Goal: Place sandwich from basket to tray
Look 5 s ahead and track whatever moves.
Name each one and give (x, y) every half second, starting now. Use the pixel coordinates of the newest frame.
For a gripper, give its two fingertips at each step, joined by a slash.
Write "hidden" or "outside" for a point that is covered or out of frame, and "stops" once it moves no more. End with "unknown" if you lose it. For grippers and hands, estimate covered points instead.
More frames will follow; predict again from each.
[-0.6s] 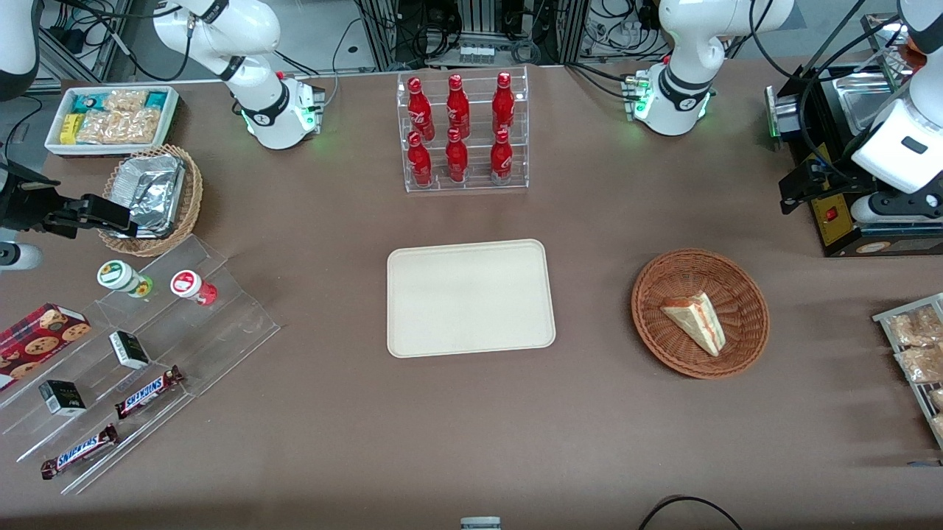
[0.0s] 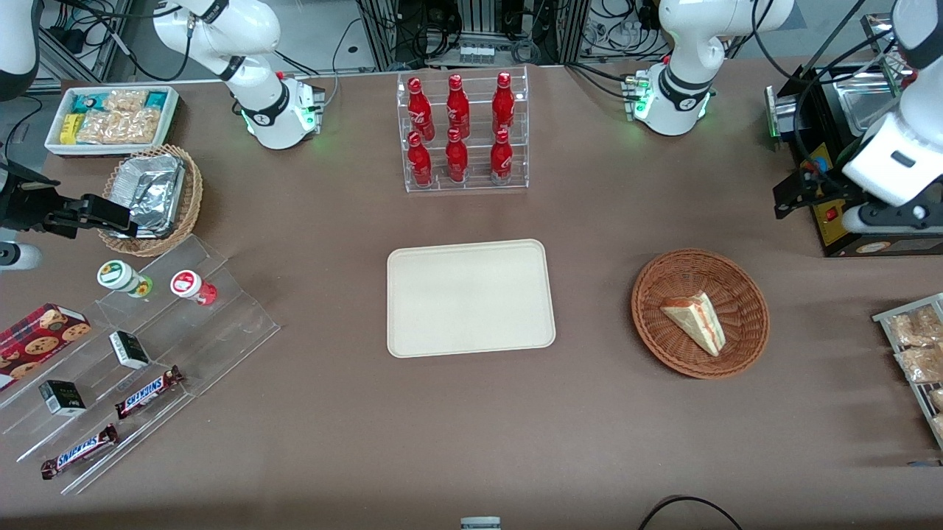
triangular sandwich: (697, 321) (697, 321) (697, 321) (697, 321) (697, 321) (697, 321) (674, 311) (645, 298) (604, 287) (528, 283) (495, 291)
gripper: (780, 214)/(841, 213) (742, 276)/(792, 268) (720, 310)/(755, 288) (706, 319)/(738, 297) (693, 320)/(726, 299) (685, 324)/(717, 304) (690, 321)/(703, 312) (705, 293)/(712, 289) (587, 257)/(595, 256) (517, 262)/(525, 263) (488, 279)/(496, 280)

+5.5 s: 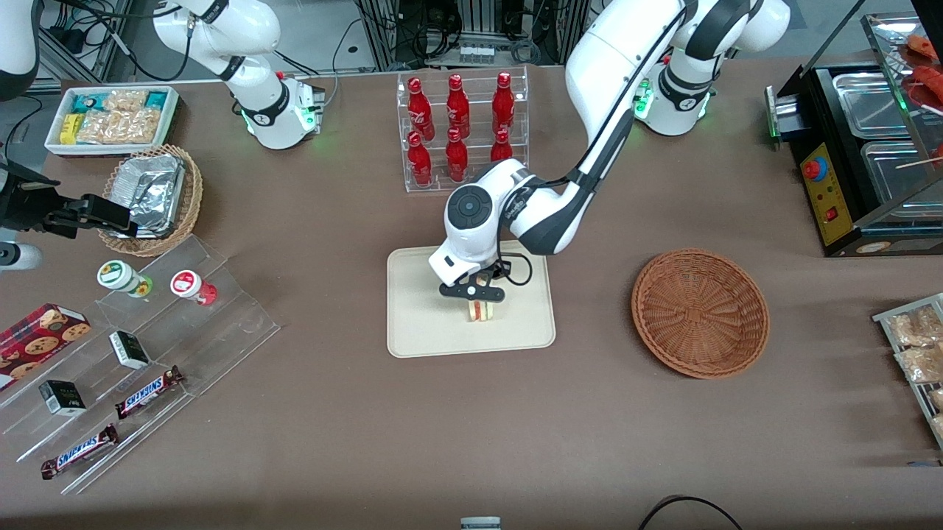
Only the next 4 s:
gripper: (478, 279)/(484, 279) (476, 276)/(483, 276) (457, 280)/(490, 281) (504, 271)/(554, 266) (634, 256)/(692, 254) (728, 243)/(788, 244) (773, 246)/(835, 246) (786, 236)/(848, 239) (792, 216)/(854, 219)

